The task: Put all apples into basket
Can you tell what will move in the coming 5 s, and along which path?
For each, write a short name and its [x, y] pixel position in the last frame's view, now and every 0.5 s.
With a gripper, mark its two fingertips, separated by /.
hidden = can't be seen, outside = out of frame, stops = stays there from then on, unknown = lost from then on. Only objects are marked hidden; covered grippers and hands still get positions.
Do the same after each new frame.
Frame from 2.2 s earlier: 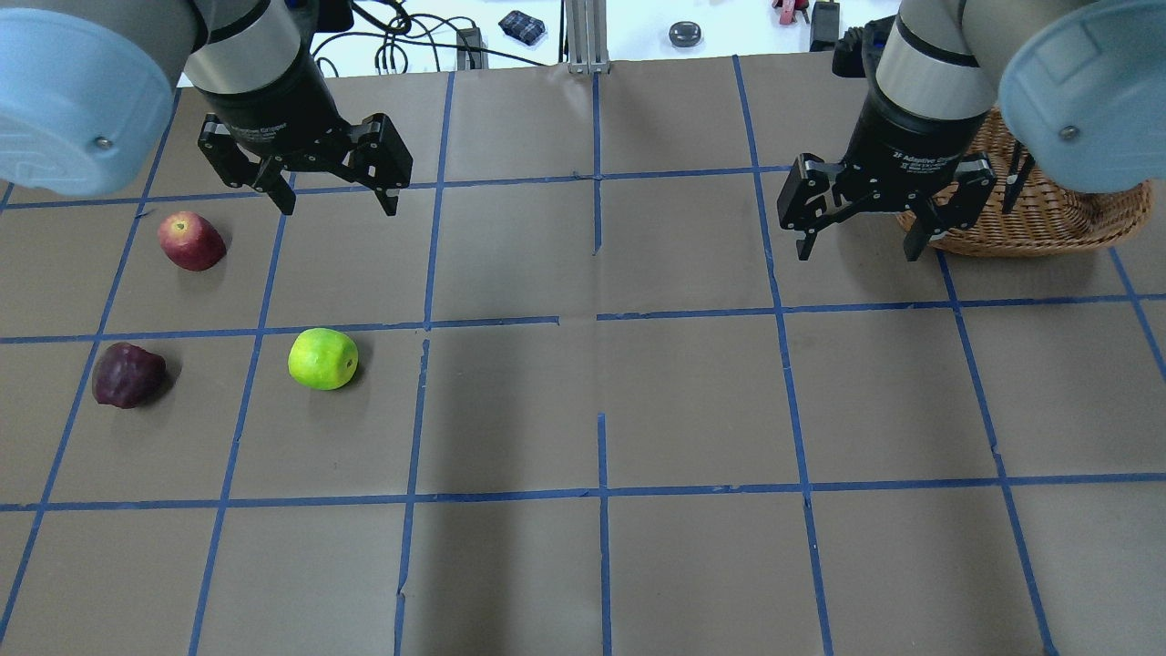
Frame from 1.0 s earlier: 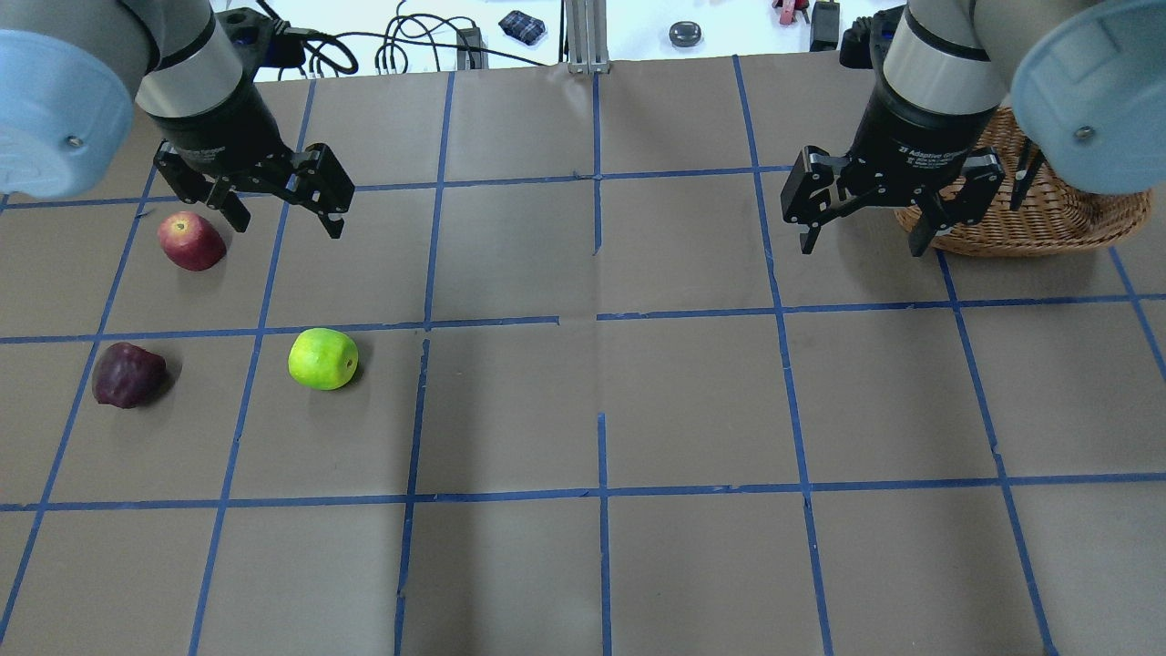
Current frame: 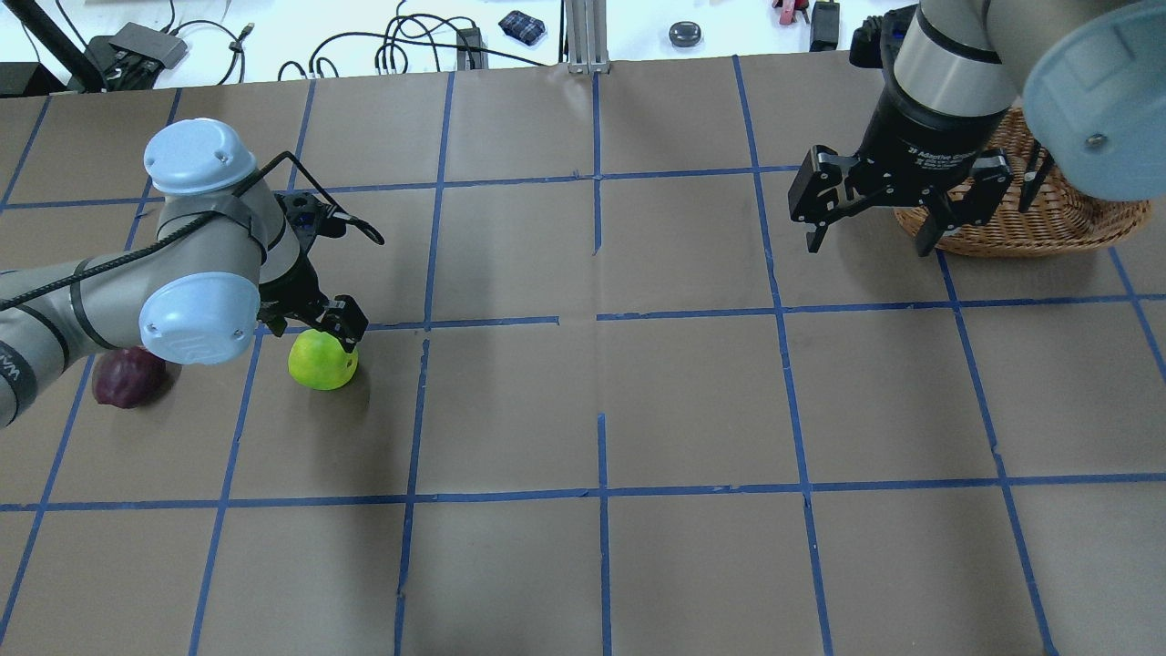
green apple: [323, 359] [328, 354] [333, 349] [392, 336] [507, 314] [590, 299] [588, 301] [587, 302] [588, 303] [593, 302] [601, 297]
dark purple apple: [129, 375] [129, 375] [129, 375] [129, 375] hidden hidden hidden [129, 375] [129, 375] [136, 371] [154, 360]
robot's left gripper: [287, 331]/[351, 345] [295, 350]/[356, 366] [311, 349]/[358, 355] [426, 321]/[472, 303] [559, 319]/[595, 287] [559, 311]/[608, 269] [436, 277]/[496, 248] [240, 270]/[308, 280] [110, 309]/[161, 336] [102, 339]/[141, 371] [124, 362]/[161, 393]
robot's right gripper: [814, 246]/[914, 250] [816, 245]/[916, 248] [816, 246]/[916, 249] [817, 244]/[916, 247] [834, 225]/[930, 231] [828, 231]/[918, 238] [741, 226]/[822, 224] [623, 267]/[695, 254] [575, 294]/[639, 273] [561, 312]/[621, 290] [558, 317]/[615, 293]

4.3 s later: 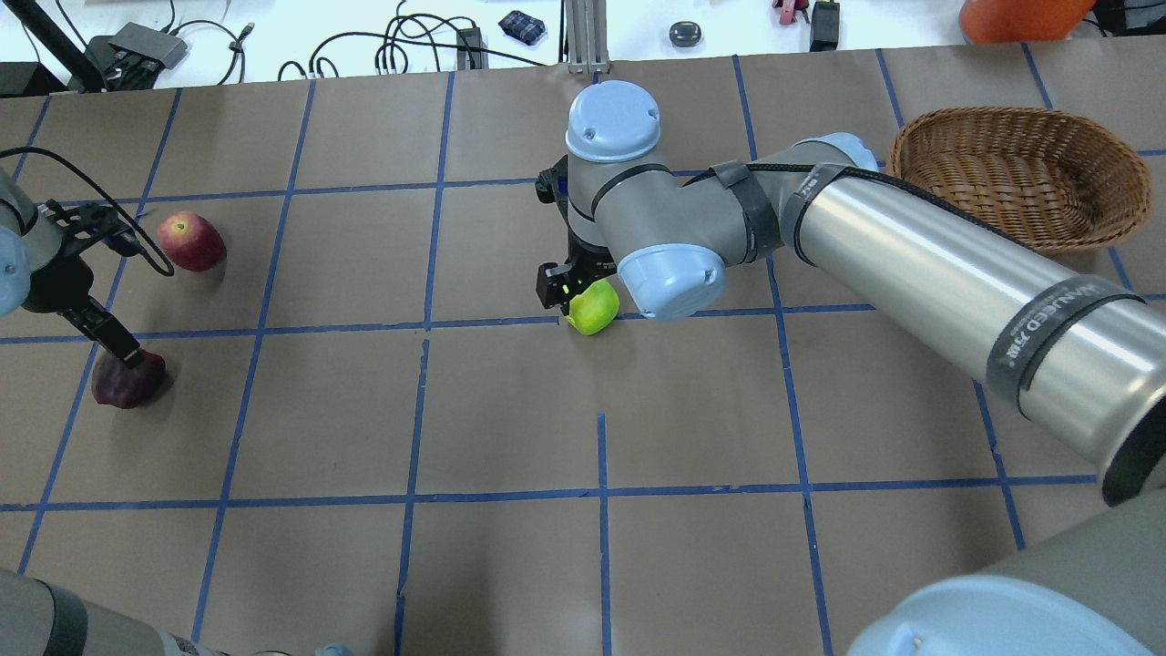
green apple: [590, 304] [598, 299] [606, 294] [614, 288] [777, 236] [951, 181] [1099, 140] [1109, 169] [1093, 199] [1093, 199] hidden
dark purple apple: [129, 375] [147, 364] [165, 353] [183, 341] [318, 332] [461, 322] [582, 313] stops
robot's left gripper: [95, 329]/[137, 360] [119, 355]/[156, 387] [127, 363]/[162, 388] [162, 338]/[208, 351] [328, 309]/[379, 313] [497, 299]/[551, 293] [557, 318]/[608, 307] [560, 310]/[621, 292] [473, 267]/[536, 248] [298, 240]/[361, 233] [173, 196]/[231, 214]
robot's right gripper: [567, 308]/[628, 285] [557, 315]/[615, 291] [560, 312]/[615, 287] [584, 296]/[627, 279] [727, 213]/[776, 208] [940, 139]/[997, 138] [1072, 136]/[1130, 130] [1081, 166]/[1135, 161] [1072, 169]/[1143, 165] [959, 138]/[1031, 129] [705, 187]/[776, 185]

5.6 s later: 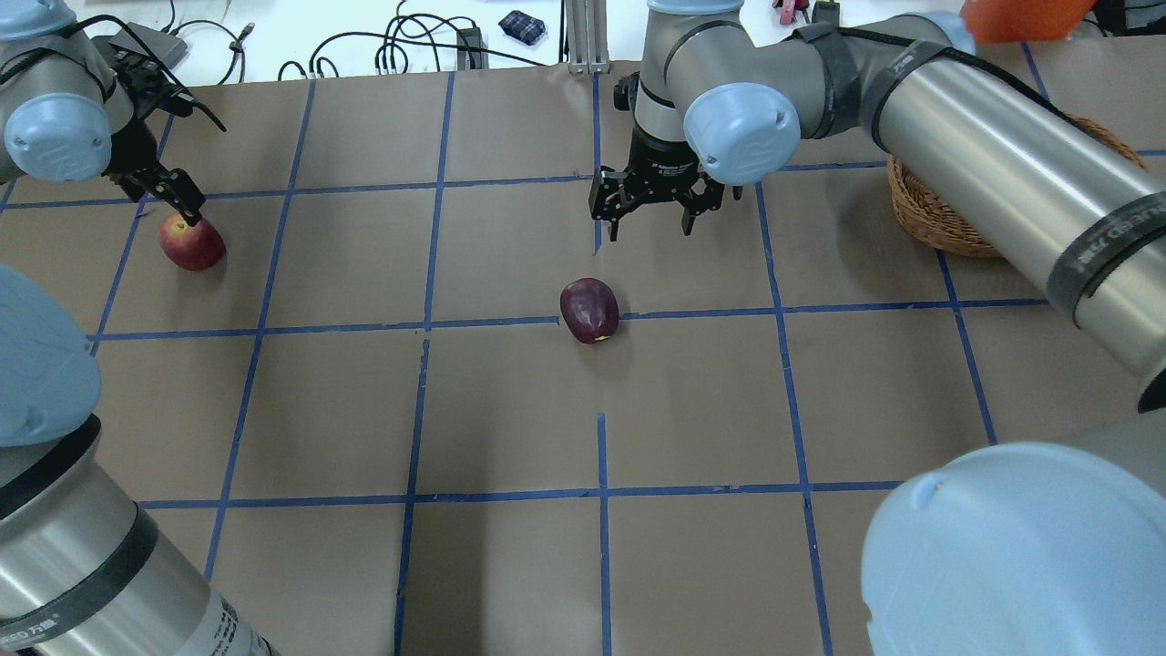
dark purple apple: [588, 312] [588, 312] [589, 311] [609, 303] [721, 207] [930, 140] [1015, 151] [1028, 158] [1018, 150] hidden hidden
red apple: [191, 241] [191, 241] [192, 241] [197, 241] [251, 253] [385, 276] [524, 290] [592, 306] [602, 310] stops
robot's left gripper: [141, 205]/[193, 227] [152, 222]/[201, 244] [165, 234]/[210, 254] [174, 237]/[213, 252] [231, 257]/[278, 259] [363, 286]/[417, 278] [535, 305]/[583, 285] [570, 324]/[630, 299] [531, 288]/[596, 268] [450, 244]/[534, 242] [360, 230]/[446, 236]
robot's right gripper: [597, 248]/[664, 243] [548, 299]/[612, 290] [559, 315]/[619, 304] [582, 313]/[632, 304] [704, 200]/[760, 200] [908, 140]/[969, 140] [988, 161]/[1047, 158] [1002, 177]/[1069, 171] [970, 160]/[1042, 157] [775, 181]/[847, 184] [644, 233]/[711, 244]

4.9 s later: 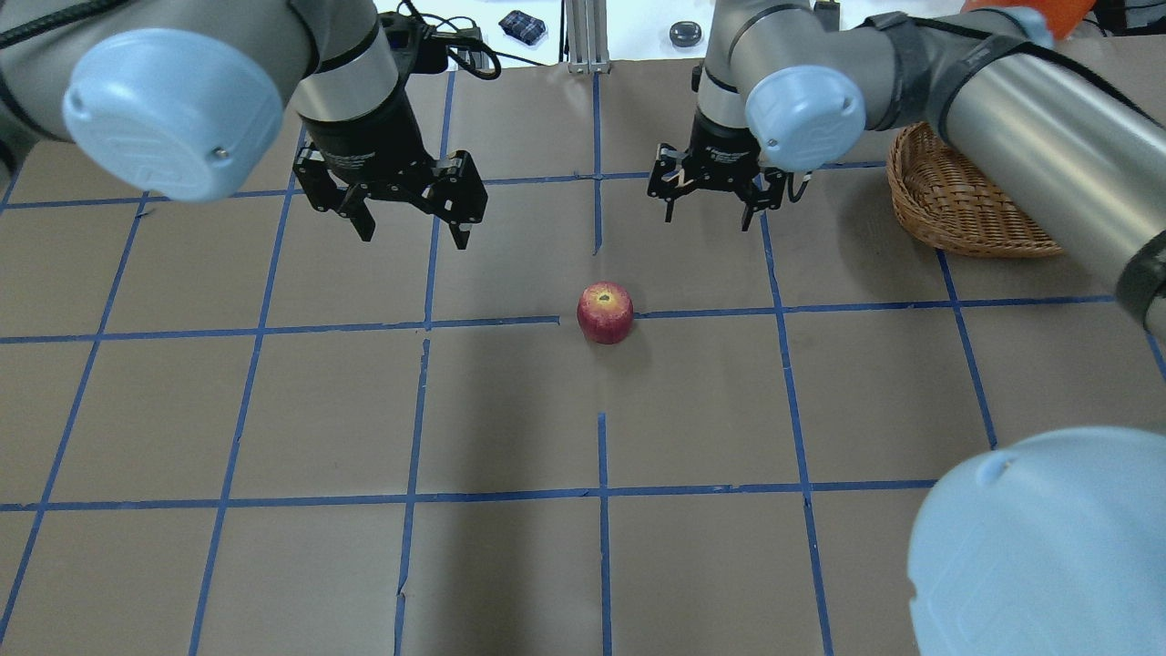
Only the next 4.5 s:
red apple: [605, 312] [606, 312] [608, 313] [675, 287] [808, 234] [941, 181] [982, 172] [985, 181] stops
robot's left gripper: [376, 234]/[461, 241] [337, 209]/[425, 213] [308, 200]/[397, 201] [304, 194]/[394, 194] [308, 193]/[398, 193] [306, 191]/[396, 192] [302, 194]/[391, 195] [287, 204]/[377, 204] stops
robot's right gripper: [671, 219]/[741, 228] [589, 266]/[653, 282] [576, 302]/[637, 317] [596, 294]/[645, 308] [738, 222]/[794, 234] [926, 170]/[985, 171] [957, 174]/[1012, 172] [983, 174]/[1054, 169] [935, 177]/[1021, 172] [825, 243]/[921, 247]

